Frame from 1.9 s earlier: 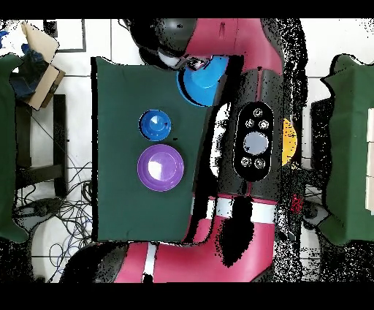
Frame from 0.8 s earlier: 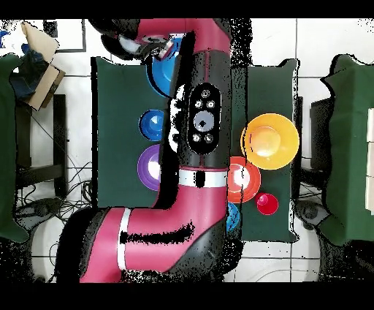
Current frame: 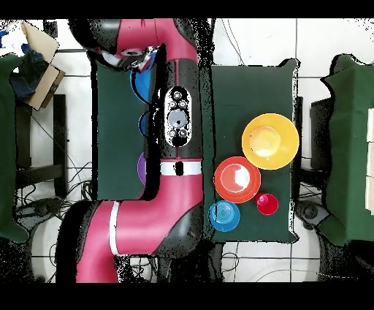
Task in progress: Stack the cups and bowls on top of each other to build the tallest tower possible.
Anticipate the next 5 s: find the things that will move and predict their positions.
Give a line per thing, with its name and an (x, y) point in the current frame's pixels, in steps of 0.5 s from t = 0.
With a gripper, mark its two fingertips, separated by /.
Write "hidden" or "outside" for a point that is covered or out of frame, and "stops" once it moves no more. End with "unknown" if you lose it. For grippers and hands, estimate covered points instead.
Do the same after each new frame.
large blue bowl: (158, 78) (149, 88) (137, 92) (133, 94) (131, 99) (129, 102) (122, 103) (129, 106) (133, 110) (134, 114) (138, 115)
gripper: (143, 61)/(143, 61) (137, 72)/(137, 72) (128, 74)/(128, 74) (124, 75)/(124, 75) (122, 83)/(122, 83) (121, 87)/(121, 87) (115, 87)/(115, 87) (123, 88)/(123, 88) (127, 91)/(127, 91) (129, 96)/(129, 96) (134, 96)/(134, 96)

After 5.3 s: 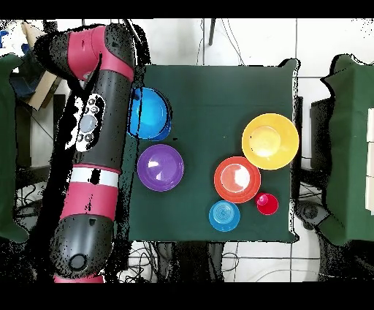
large blue bowl: (141, 113) (144, 112) (144, 112) (145, 115) (150, 119) (150, 123) (147, 125) (144, 125) (150, 126) (152, 126) (148, 127)
gripper: (139, 93)/(139, 93) (142, 91)/(142, 91) (142, 90)/(142, 90) (141, 93)/(141, 93) (148, 98)/(148, 98) (149, 102)/(149, 102) (141, 104)/(141, 104) (139, 103)/(139, 103) (145, 104)/(145, 104) (149, 105)/(149, 105) (144, 106)/(144, 106)

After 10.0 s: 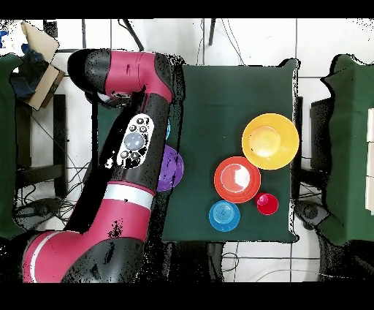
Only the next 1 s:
gripper: (140, 100)/(146, 110) (142, 95)/(148, 106) (160, 78)/(166, 89)

